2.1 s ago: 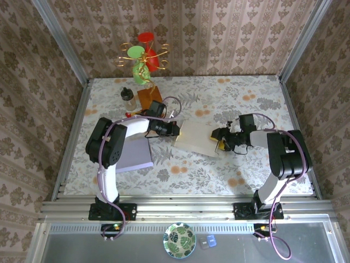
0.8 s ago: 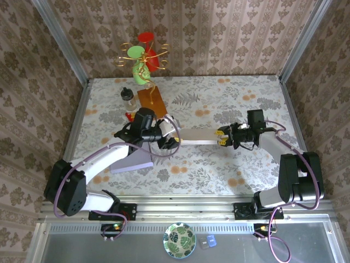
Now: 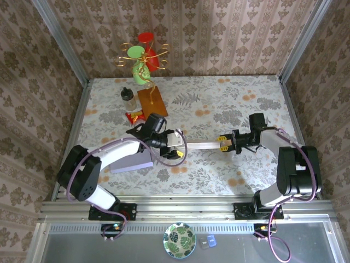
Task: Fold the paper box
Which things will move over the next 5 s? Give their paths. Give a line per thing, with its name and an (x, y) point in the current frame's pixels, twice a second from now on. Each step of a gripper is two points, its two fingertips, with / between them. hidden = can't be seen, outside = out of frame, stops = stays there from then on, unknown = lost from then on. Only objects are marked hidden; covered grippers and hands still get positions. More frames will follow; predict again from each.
robot's left gripper: (182, 141)/(182, 154) (186, 138)/(186, 147) stops
robot's right gripper: (217, 141)/(217, 147) (218, 140)/(219, 149) (230, 126)/(233, 137) (227, 134)/(234, 138) (222, 132)/(228, 131) (219, 134)/(226, 132) (217, 137)/(224, 134) (217, 136)/(224, 134) (219, 135)/(224, 133) (221, 134)/(223, 133) (221, 133)/(222, 133)

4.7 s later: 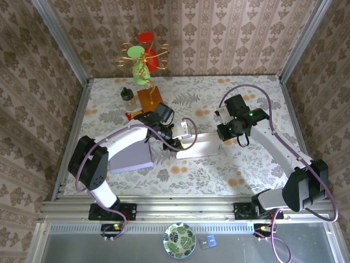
robot's left gripper: (183, 142)/(183, 148) (183, 142)/(184, 147) (183, 141)/(184, 146) (184, 139)/(185, 144) (184, 140)/(185, 144) (181, 133)/(185, 141) (177, 128)/(182, 136) (170, 125)/(175, 128) (173, 130)/(178, 135) (175, 133)/(177, 136) (176, 134)/(177, 135)

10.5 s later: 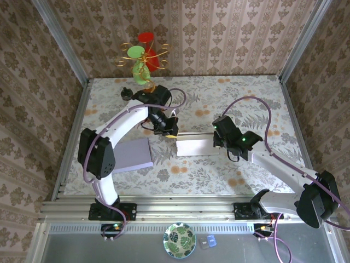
robot's right gripper: (221, 135)/(221, 135) (221, 137)/(221, 137) (217, 142)/(224, 143) (222, 138)/(225, 150) (223, 136)/(223, 147) (223, 138)/(222, 145) (222, 138)/(222, 144) (222, 138)/(222, 144) (222, 139)/(222, 144) stops

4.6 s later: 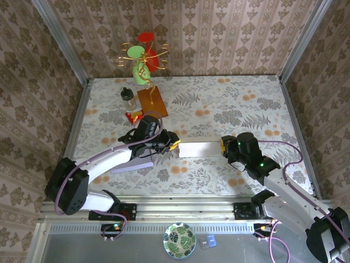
white paper box: (201, 147) (201, 146) (201, 144) (201, 148) (202, 154) (203, 157) stops
robot's left gripper: (177, 143)/(179, 140) (177, 142)/(178, 141) (178, 142)/(178, 141) (179, 142)/(179, 142) (182, 149)/(182, 149) (179, 158)/(180, 157) (164, 143)/(174, 141) (115, 135)/(133, 127) (85, 147)/(105, 139) (92, 141)/(112, 136) (99, 133)/(118, 130)
robot's right gripper: (222, 139)/(222, 144) (221, 141)/(221, 143) (222, 142)/(223, 150) (226, 135)/(226, 148) (230, 137)/(231, 151) (231, 149)/(236, 160) (235, 141)/(249, 156) (246, 129)/(264, 139) (236, 123)/(255, 126) (236, 120)/(255, 120) (236, 122)/(254, 124)

